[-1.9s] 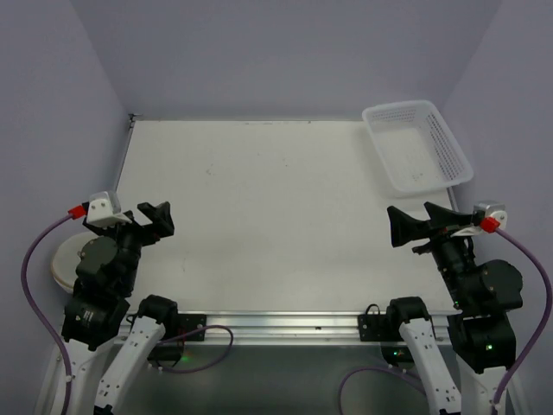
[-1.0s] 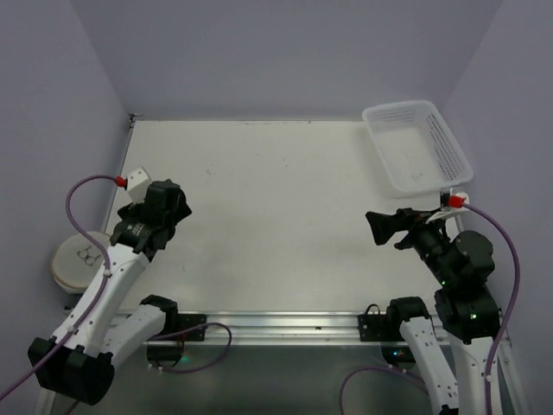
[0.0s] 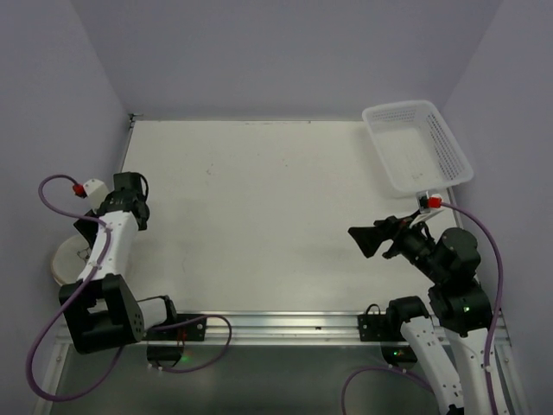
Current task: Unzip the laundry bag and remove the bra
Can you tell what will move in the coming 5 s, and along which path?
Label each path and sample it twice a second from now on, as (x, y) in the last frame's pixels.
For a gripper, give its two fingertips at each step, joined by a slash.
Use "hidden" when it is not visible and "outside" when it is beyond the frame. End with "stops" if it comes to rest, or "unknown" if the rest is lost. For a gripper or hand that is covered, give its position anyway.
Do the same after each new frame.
round white mesh laundry bag: (80, 262) (87, 260) (105, 245) (189, 215) (240, 210) (251, 214) stops
robot's left gripper: (92, 250)/(115, 229) (104, 251)/(113, 243) (124, 234)/(124, 234) (204, 205)/(204, 205) (248, 210)/(272, 223) (228, 211)/(259, 210) (228, 242)/(248, 227) (246, 233)/(254, 225) (253, 218)/(253, 217) stops
robot's right gripper: (351, 229)/(373, 223) (350, 232)/(372, 226) (350, 234)/(372, 227) (350, 228)/(374, 224) (350, 225)/(373, 224) (343, 217)/(365, 219) (310, 219)/(333, 217) (292, 221)/(315, 214) (273, 228)/(291, 221) (265, 233)/(276, 229) (264, 235)/(270, 232)

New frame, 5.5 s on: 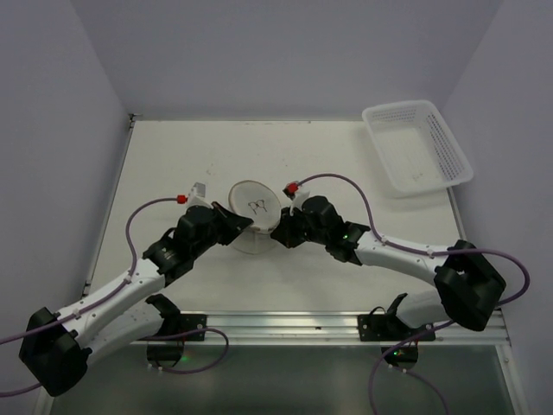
round white mesh laundry bag: (255, 217) (269, 216) (290, 209) (289, 207) (289, 207) (286, 210) (290, 203) (286, 199) stops
robot's left gripper: (250, 220)/(251, 220) (250, 225)/(250, 224) (256, 193)/(275, 184) (260, 225)/(278, 214) (275, 217)/(275, 216) (263, 214)/(263, 214) (262, 185)/(269, 182) (258, 214)/(274, 203) (270, 215)/(270, 215) (261, 203)/(261, 203) (243, 211)/(260, 198)
robot's right gripper: (272, 234)/(272, 234) (301, 226)/(301, 226) (289, 234)/(289, 234) (282, 230)/(282, 230) (283, 233)/(283, 233) (317, 220)/(317, 220) (289, 230)/(289, 230) (277, 226)/(277, 226) (296, 227)/(296, 227) (302, 224)/(302, 224) (273, 227)/(273, 227)

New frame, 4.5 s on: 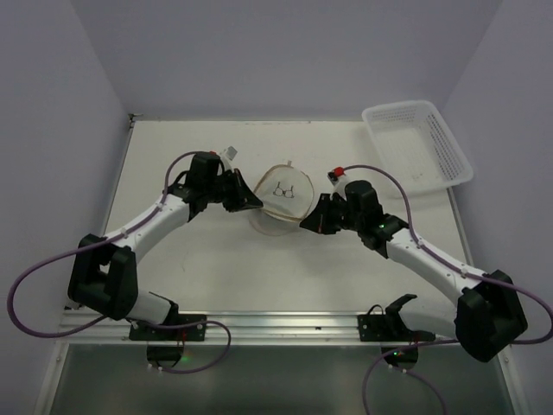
round white mesh laundry bag: (282, 199) (284, 202) (281, 203) (281, 205) (273, 213) (271, 217) (270, 218) (270, 218) (270, 219) (270, 222) (273, 227)
robot's left gripper: (261, 203)/(261, 203) (243, 211)/(260, 198) (260, 222)/(268, 216) (259, 217)/(259, 217) (248, 223)/(248, 223) (228, 229)/(243, 221) (217, 226)/(234, 218) (200, 231)/(222, 223) (198, 231)/(221, 224) (209, 230)/(231, 223) (228, 230)/(246, 222)
robot's right gripper: (302, 224)/(302, 224) (273, 227)/(273, 227) (266, 227)/(266, 227) (283, 229)/(283, 229) (302, 219)/(302, 219) (304, 214)/(314, 213) (269, 193)/(293, 187) (243, 208)/(269, 198) (260, 210)/(264, 209) (264, 218)/(264, 218) (287, 227)/(287, 227)

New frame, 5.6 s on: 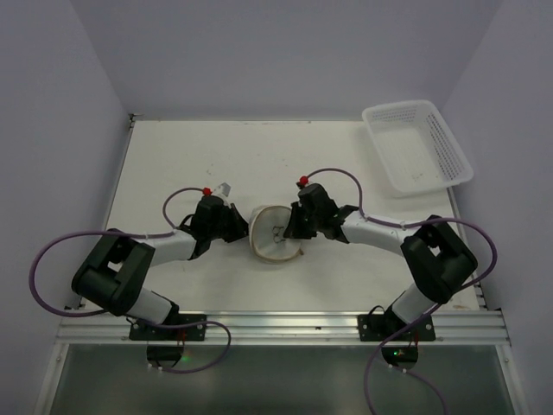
round white mesh laundry bag: (276, 233) (275, 231) (272, 230) (272, 230) (272, 231) (271, 232) (272, 231) (264, 222) (279, 221) (285, 223) (284, 224)
black bra: hidden hidden hidden hidden hidden hidden hidden (268, 220) (267, 226) (266, 231) (267, 233)
robot's left gripper: (255, 230)/(255, 230) (254, 230)/(254, 230) (250, 230)/(250, 230) (249, 229)/(249, 229) (248, 229)/(248, 229) (248, 229)/(248, 229) (248, 229)/(248, 229) (246, 232)/(246, 232) (244, 236)/(244, 236) (243, 243)/(243, 243) (245, 243)/(245, 243)
robot's right gripper: (285, 235)/(285, 235) (315, 233)/(316, 233) (270, 215)/(294, 207) (250, 244)/(271, 230) (252, 244)/(272, 230) (248, 246)/(272, 231) (250, 247)/(273, 235) (275, 236)/(275, 236) (325, 225)/(325, 225) (324, 221)/(345, 226) (267, 226)/(290, 224)

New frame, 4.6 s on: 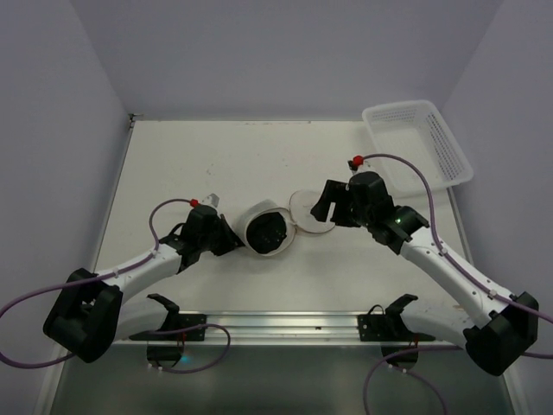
round white mesh laundry bag: (284, 223) (284, 225) (284, 228) (284, 229) (287, 230) (291, 232) stops
black bra: (266, 233) (267, 234) (266, 240) (266, 239) (286, 208) (319, 163) (390, 130) (406, 135) stops
robot's right gripper: (312, 212)/(334, 215) (263, 232)/(287, 229) (256, 246)/(276, 243) (267, 246)/(267, 246) (282, 229)/(282, 229) (332, 166)/(332, 166) (402, 125)/(402, 125) (405, 120)/(411, 126) (394, 111)/(413, 129) (294, 197)/(315, 196) (260, 238)/(275, 232)

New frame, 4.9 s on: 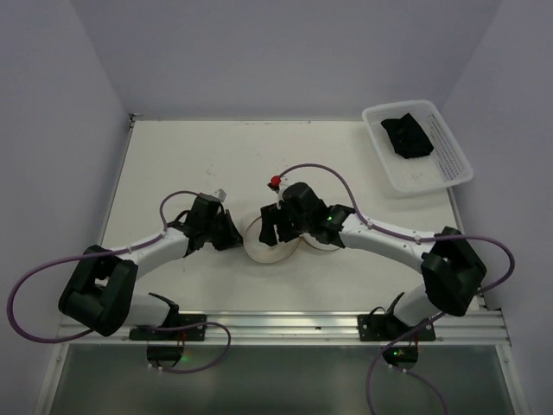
round white mesh laundry bag: (292, 233) (291, 233) (291, 233) (293, 242) (293, 258) (292, 266) stops
white bra: (268, 235) (268, 236) (267, 237) (268, 241) (265, 248) (254, 252) (315, 143) (418, 137) (408, 162) stops
robot's left gripper: (245, 243)/(245, 243) (245, 242)/(245, 242) (244, 243)/(244, 243) (246, 239)/(246, 239) (242, 237)/(242, 237) (239, 243)/(239, 243) (237, 249)/(237, 249) (236, 250)/(236, 250) (235, 250)/(235, 250) (236, 251)/(236, 251) (239, 243)/(239, 243)
robot's right gripper: (261, 238)/(276, 231) (253, 234)/(275, 225) (255, 233)/(260, 232) (262, 235)/(262, 235) (278, 237)/(278, 237) (274, 224)/(274, 224) (350, 135)/(350, 135) (437, 134)/(437, 134) (421, 155)/(427, 162) (421, 129)/(441, 149) (327, 242)/(348, 250)

